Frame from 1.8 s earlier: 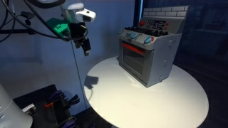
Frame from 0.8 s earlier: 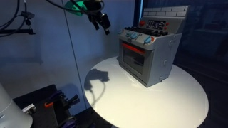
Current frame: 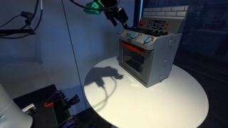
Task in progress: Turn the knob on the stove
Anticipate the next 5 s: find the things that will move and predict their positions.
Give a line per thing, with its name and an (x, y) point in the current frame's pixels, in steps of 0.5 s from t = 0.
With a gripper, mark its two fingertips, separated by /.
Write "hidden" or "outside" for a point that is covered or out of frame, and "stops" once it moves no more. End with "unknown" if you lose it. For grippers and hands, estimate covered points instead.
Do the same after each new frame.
gripper: (126, 29)/(116, 26) (126, 29)/(117, 27) (131, 31)/(122, 28) (136, 32)/(127, 29) (139, 34)/(130, 30) (138, 35)/(133, 33) (138, 35)/(134, 34) (138, 35)/(135, 34) (138, 36)/(135, 33) (138, 34)/(136, 31) (136, 33)/(135, 32)

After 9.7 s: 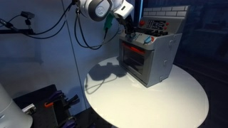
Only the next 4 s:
gripper: (134, 35)/(134, 34) (134, 33)/(135, 30) (132, 31)/(133, 21) (128, 33)/(127, 23) (121, 34)/(120, 27) (115, 35)/(113, 29) (107, 33)/(104, 29) (99, 31)/(96, 28) (96, 30)/(94, 27)

